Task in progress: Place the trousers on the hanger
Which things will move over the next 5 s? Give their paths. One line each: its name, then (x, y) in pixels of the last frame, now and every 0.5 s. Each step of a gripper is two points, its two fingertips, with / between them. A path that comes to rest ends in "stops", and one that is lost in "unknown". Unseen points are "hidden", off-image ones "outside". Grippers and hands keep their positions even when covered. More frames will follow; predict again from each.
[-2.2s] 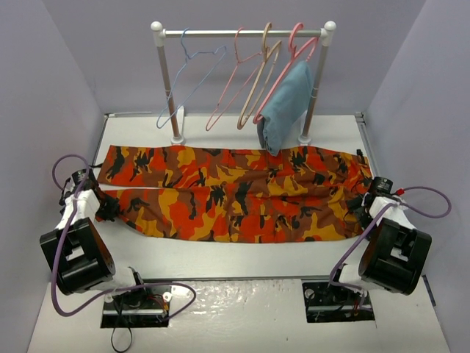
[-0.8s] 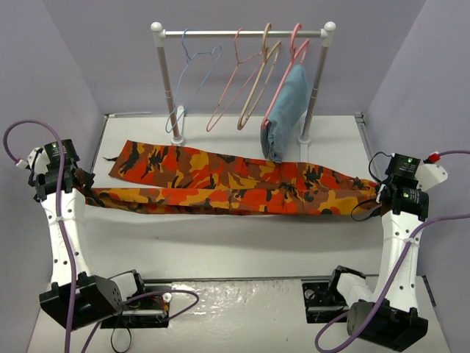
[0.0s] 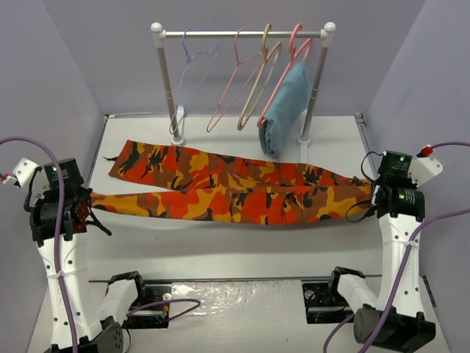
orange camouflage trousers: (235, 188) (241, 192) (247, 188) (250, 186) (255, 183) (256, 181) (253, 184) (250, 190) (247, 200) stops
robot's left gripper: (75, 197)/(75, 197) (90, 198)/(90, 198) (106, 179)/(106, 179) (117, 151)/(117, 151) (122, 146)/(125, 145) (108, 136)/(128, 127) (130, 166)/(141, 162) (116, 187)/(120, 185) (102, 195)/(111, 188) (113, 190)/(120, 184) (112, 171)/(120, 163)
robot's right gripper: (387, 188)/(387, 188) (384, 196)/(384, 197) (372, 194)/(372, 194) (369, 181)/(369, 181) (366, 181)/(369, 184) (350, 152)/(369, 168) (328, 180)/(346, 194) (323, 191)/(339, 207) (323, 181)/(342, 196) (319, 180)/(339, 193) (317, 180)/(337, 193)

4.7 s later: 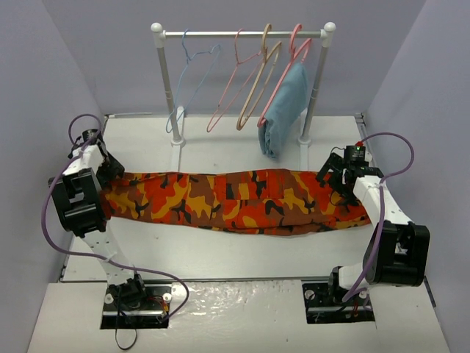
robot's left gripper: (113, 184)/(120, 178) (110, 168)/(119, 159) (110, 178)/(119, 167) (115, 182)/(125, 171) (113, 164)/(122, 153) (113, 177)/(123, 167) (103, 193)/(114, 183) (100, 197)/(111, 186) (103, 191)/(114, 182) (106, 198)/(111, 194) (104, 199)/(109, 196)
robot's right gripper: (318, 180)/(338, 193) (317, 180)/(337, 193) (311, 180)/(332, 192) (310, 180)/(331, 191) (310, 180)/(330, 191) (308, 183)/(328, 194) (307, 188)/(325, 200) (316, 186)/(333, 201) (293, 178)/(307, 184) (304, 174)/(309, 176) (324, 177)/(325, 178)

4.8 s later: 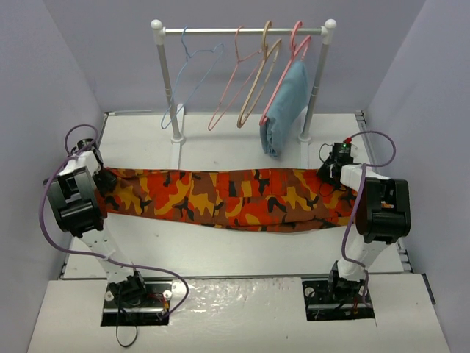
orange camouflage trousers: (249, 199) (250, 199) (251, 200) (251, 201) (251, 201) (251, 201) (251, 201) (251, 201) (251, 201) (231, 194) (181, 190)
robot's left gripper: (106, 198)/(110, 195) (100, 204)/(104, 201) (100, 198)/(109, 190) (110, 198)/(119, 190) (106, 199)/(116, 191) (87, 186)/(110, 177) (96, 197)/(118, 188) (97, 200)/(118, 190) (112, 196)/(115, 195) (109, 174)/(109, 174) (52, 132)/(53, 132)
robot's right gripper: (319, 178)/(321, 179) (330, 177)/(331, 178) (324, 171)/(332, 176) (314, 202)/(323, 210) (332, 201)/(343, 212) (311, 185)/(332, 197) (303, 186)/(325, 195) (303, 185)/(325, 195) (303, 185)/(325, 194) (303, 184)/(325, 194) (305, 178)/(327, 188)

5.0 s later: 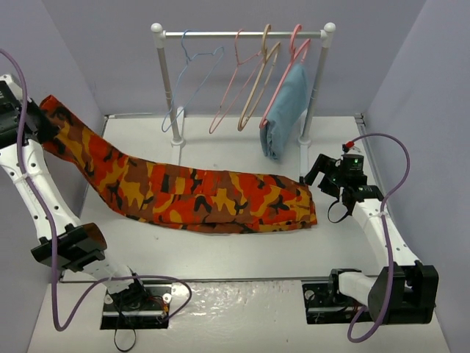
orange camouflage trousers: (181, 190) (202, 193) (224, 195) (230, 198) (234, 202) (238, 203) (241, 203) (239, 203) stops
robot's left gripper: (57, 132)/(58, 132) (185, 143)/(185, 143) (237, 144)/(238, 144) (268, 165)/(268, 164) (282, 182)/(282, 182) (291, 185)/(291, 185) (293, 192)/(301, 192) (265, 194)/(281, 198) (210, 200)/(217, 199) (196, 176)/(210, 177) (207, 184)/(214, 184)
robot's right gripper: (305, 177)/(327, 187) (307, 163)/(329, 172) (308, 161)/(330, 171) (308, 161)/(331, 170) (309, 162)/(331, 171) (308, 165)/(331, 174) (308, 167)/(331, 176) (304, 170)/(321, 177) (274, 192)/(275, 192) (272, 195)/(274, 195) (276, 201)/(277, 201)

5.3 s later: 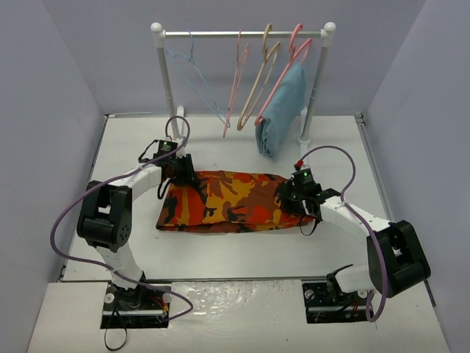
orange camouflage trousers: (234, 202) (232, 199) (230, 199) (229, 199) (227, 207) stops
robot's left gripper: (193, 181)/(197, 181) (192, 178)/(196, 177) (178, 177)/(186, 174) (173, 187)/(175, 186) (162, 204)/(165, 201) (173, 181)/(174, 180) (168, 186)/(168, 186) (133, 134)/(150, 123) (174, 72)/(199, 62) (196, 84)/(209, 80) (193, 85)/(197, 84)
robot's right gripper: (281, 207)/(282, 207) (294, 212)/(294, 212) (272, 190)/(276, 191) (267, 215)/(269, 215) (267, 210)/(270, 210) (264, 187)/(266, 187) (274, 190)/(276, 191) (286, 166)/(305, 169) (291, 172)/(312, 175) (292, 176)/(314, 178) (292, 177)/(313, 179)

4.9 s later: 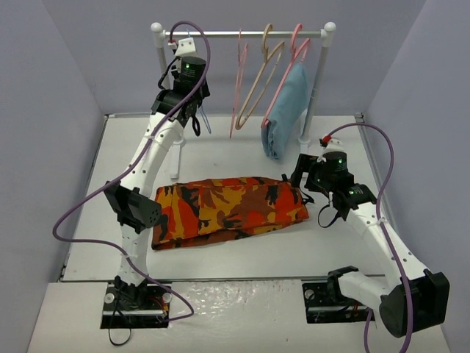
orange camouflage trousers: (226, 210) (226, 210) (226, 210) (226, 210) (226, 210) (239, 210) (259, 209) (263, 209) (263, 209) (275, 208) (269, 207)
blue wire hanger: (194, 82) (192, 82) (189, 76) (184, 86) (166, 124) (142, 176) (147, 194) (150, 195) (154, 193) (172, 188) (186, 183)
robot's left gripper: (194, 87)/(200, 85) (192, 87)/(194, 86) (192, 82)/(192, 82) (182, 78)/(182, 78) (161, 128)/(161, 128) (135, 184)/(135, 184) (144, 194)/(144, 194) (146, 197)/(146, 197) (149, 195)/(149, 195) (165, 192)/(165, 192) (184, 186)/(184, 186)
robot's right gripper: (292, 176)/(314, 179) (291, 179)/(312, 182) (291, 182)/(312, 184) (289, 182)/(311, 184) (259, 198)/(279, 195) (273, 205)/(291, 209) (263, 188)/(283, 190) (196, 199)/(213, 196) (188, 214)/(201, 209) (209, 207)/(209, 207) (202, 193)/(202, 193)

